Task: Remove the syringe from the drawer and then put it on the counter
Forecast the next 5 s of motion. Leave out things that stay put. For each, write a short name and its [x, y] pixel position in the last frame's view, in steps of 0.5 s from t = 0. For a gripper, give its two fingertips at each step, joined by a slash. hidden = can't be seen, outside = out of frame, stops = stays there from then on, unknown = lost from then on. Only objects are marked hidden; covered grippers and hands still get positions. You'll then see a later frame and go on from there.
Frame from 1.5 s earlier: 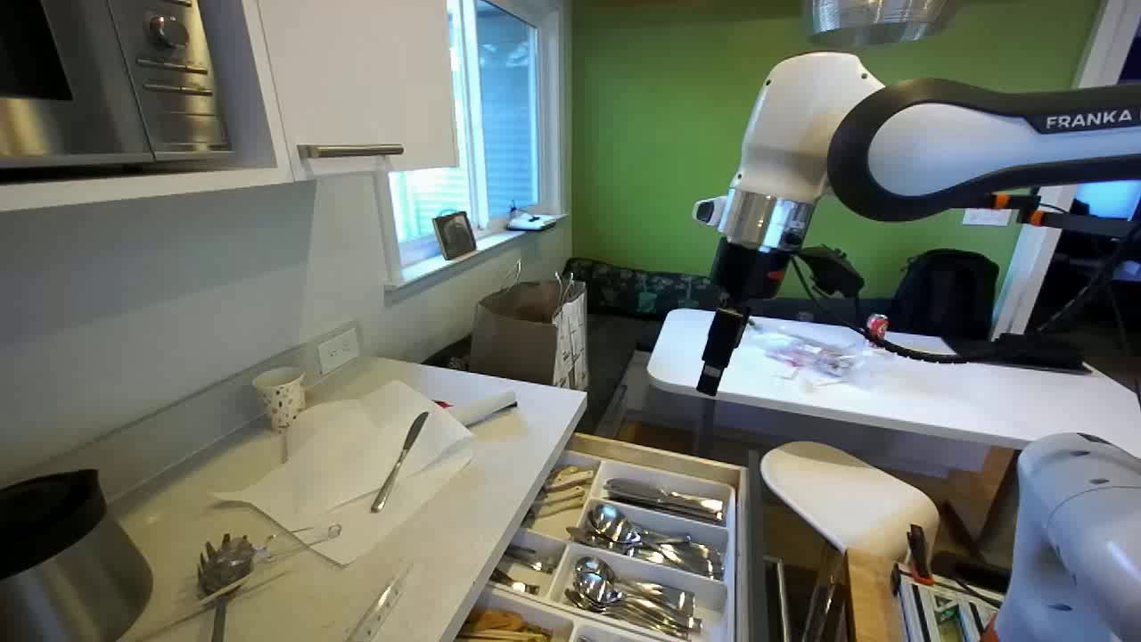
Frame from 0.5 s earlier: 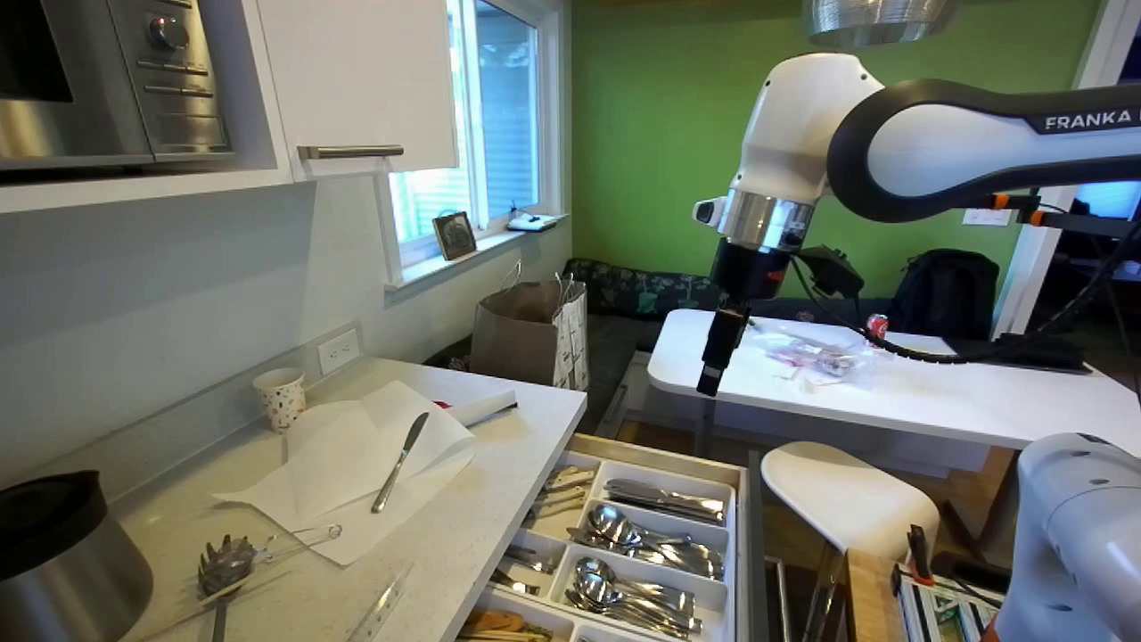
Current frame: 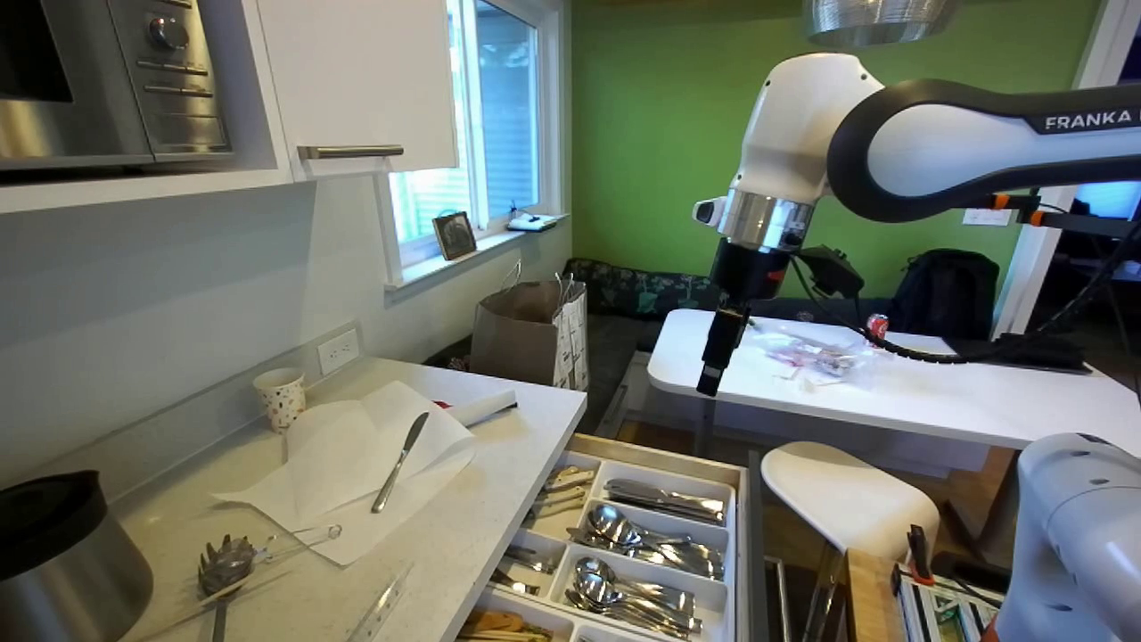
gripper: [718, 366]/[707, 392] [718, 366]/[707, 392] [697, 378]/[689, 408] [654, 504]/[652, 567] outside outside outside outside outside outside outside

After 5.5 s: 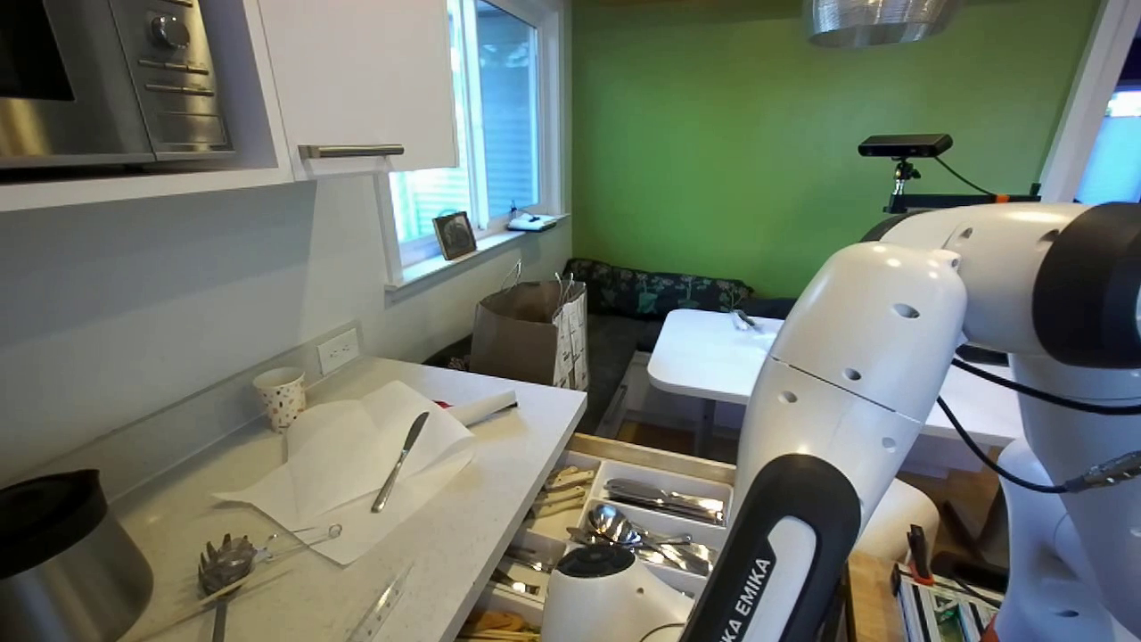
syringe with dark plunger: hidden hidden hidden hidden hidden hidden hidden hidden hidden [409, 622] [330, 637]
gripper: outside outside outside outside outside outside outside outside outside [414, 625]/outside outside

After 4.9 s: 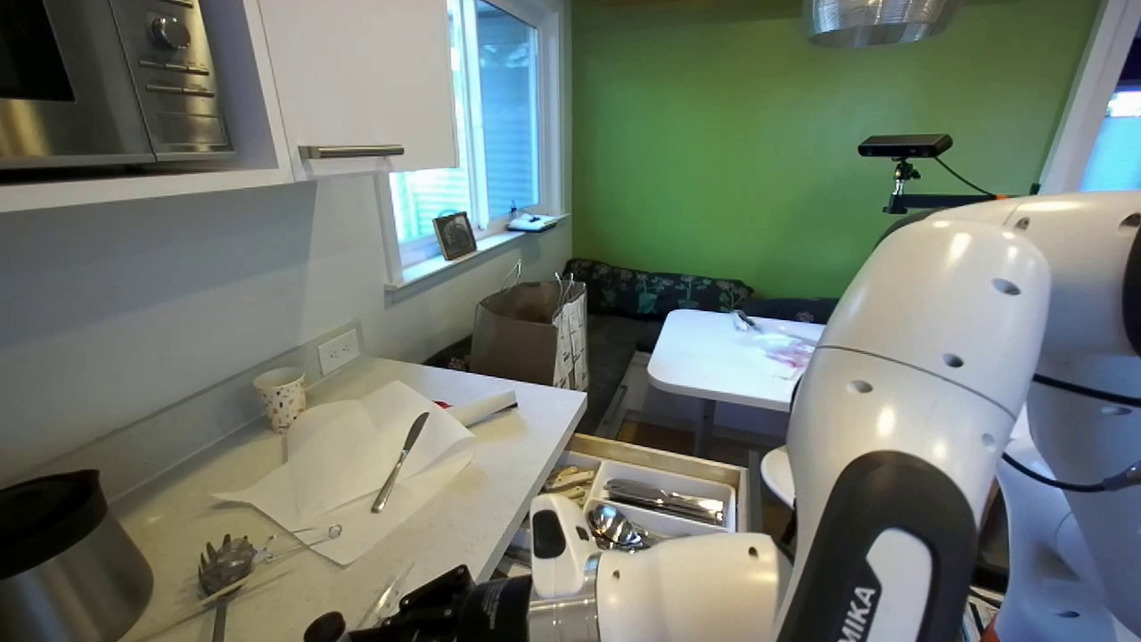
syringe with dark plunger: [330, 637] hidden hidden hidden hidden hidden hidden hidden hidden hidden [282, 637]

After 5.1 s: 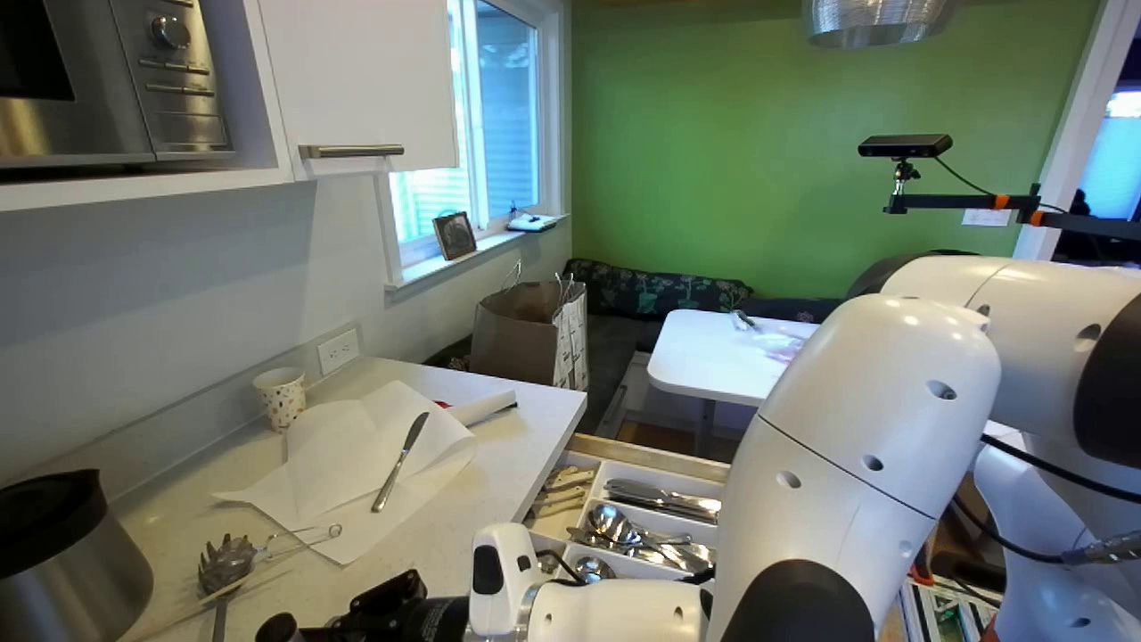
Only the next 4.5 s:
syringe with dark plunger: [282, 637] [262, 637] [255, 640] hidden hidden hidden hidden hidden hidden hidden

